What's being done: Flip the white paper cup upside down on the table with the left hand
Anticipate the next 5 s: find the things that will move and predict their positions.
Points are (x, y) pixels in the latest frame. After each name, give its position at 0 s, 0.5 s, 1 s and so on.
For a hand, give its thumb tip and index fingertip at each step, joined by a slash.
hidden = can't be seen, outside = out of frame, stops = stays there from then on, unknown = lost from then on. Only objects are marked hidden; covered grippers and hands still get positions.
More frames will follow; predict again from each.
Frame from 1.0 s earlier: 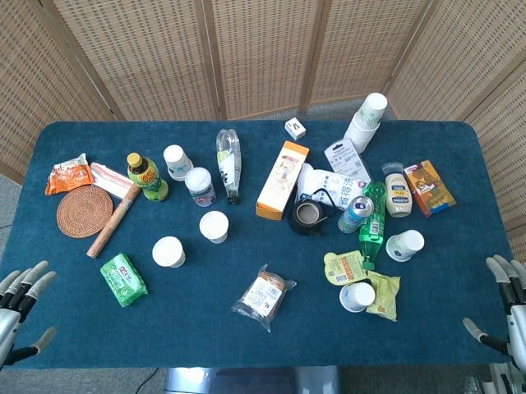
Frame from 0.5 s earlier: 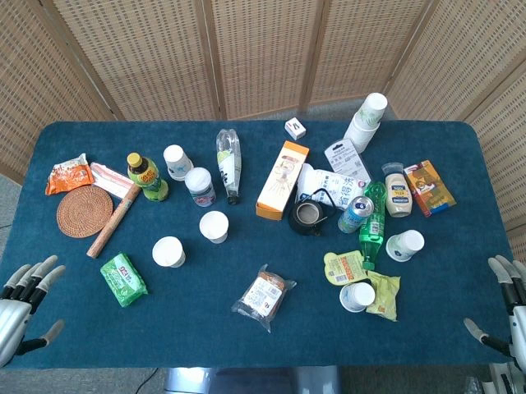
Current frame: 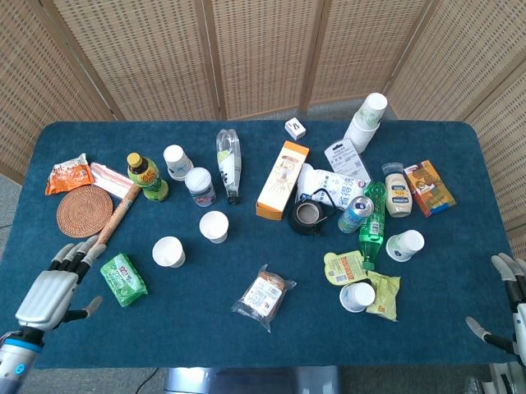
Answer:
white paper cup: (169, 252) (169, 252) (169, 252) (170, 255) (181, 256) (192, 255) (186, 252) (183, 245) stops
left robot hand: (100, 299)/(104, 246) (141, 282)/(147, 233) (158, 276)/(166, 230) (166, 271)/(173, 231) (179, 269)/(184, 233) (188, 267)/(193, 233) (176, 267)/(182, 229) (164, 268)/(174, 227) (175, 268)/(189, 230) (184, 270)/(199, 233) (187, 268)/(199, 236)

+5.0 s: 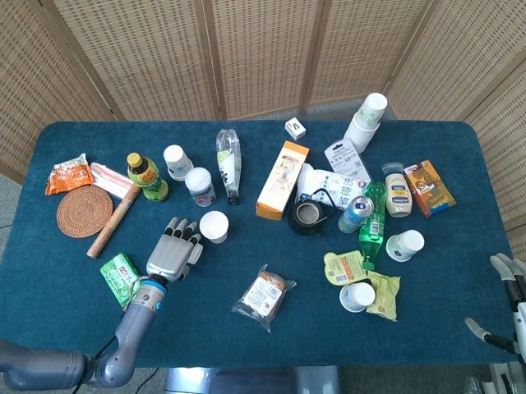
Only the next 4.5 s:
white paper cup: (182, 249) (182, 251) (191, 259) (192, 259) (193, 257) (188, 257) stops
left robot hand: (187, 268)/(199, 236) (187, 268)/(196, 239) (196, 273)/(201, 245) (199, 271)/(203, 245) (201, 267)/(202, 242) (193, 268)/(196, 242) (181, 269)/(184, 239) (150, 276)/(156, 236) (87, 292)/(91, 248) (49, 304)/(47, 258)
right robot hand: (467, 319)/(492, 257) (465, 319)/(490, 258) (462, 321)/(484, 259) (459, 321)/(480, 259) (459, 321)/(479, 259) (458, 321)/(480, 259) (457, 321)/(478, 260) (456, 322)/(476, 260) (454, 323)/(473, 261) (453, 323)/(470, 261)

